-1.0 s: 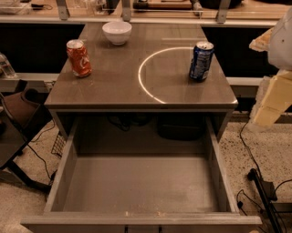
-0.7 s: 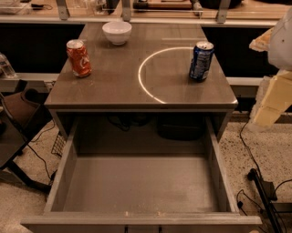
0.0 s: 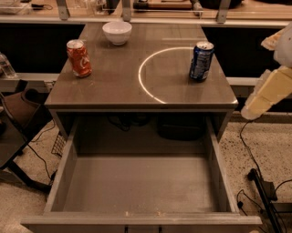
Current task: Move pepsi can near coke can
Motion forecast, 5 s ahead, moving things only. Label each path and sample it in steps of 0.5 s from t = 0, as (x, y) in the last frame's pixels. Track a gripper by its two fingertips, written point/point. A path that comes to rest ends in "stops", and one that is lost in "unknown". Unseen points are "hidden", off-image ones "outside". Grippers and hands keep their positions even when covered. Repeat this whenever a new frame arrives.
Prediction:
blue pepsi can: (201, 61) (201, 61) (201, 61) (201, 61) (201, 61) (201, 61) (201, 61) (200, 62) (198, 63) (194, 60) (191, 57)
robot gripper: (245, 116)/(262, 44) (237, 98)/(271, 45) (229, 81)/(280, 46) (226, 68)/(275, 41) (221, 69)/(268, 42) (200, 69)/(240, 44) (186, 66)/(221, 43) (188, 61)/(214, 46) (189, 57)/(205, 47) (186, 55)/(201, 44) (182, 53)/(198, 41)

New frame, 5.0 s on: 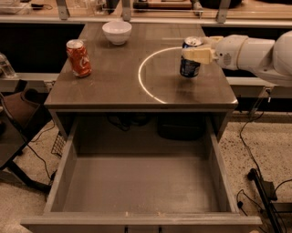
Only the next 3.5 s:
blue pepsi can: (191, 57) (180, 49) (159, 54) (134, 63) (108, 67) (98, 71) stops
robot gripper: (182, 53)/(198, 41) (171, 45)/(187, 30) (149, 50)/(165, 35) (123, 58)/(138, 43) (98, 63)/(112, 49) (88, 67)/(102, 52) (86, 68)/(100, 52) (86, 67)/(100, 52)

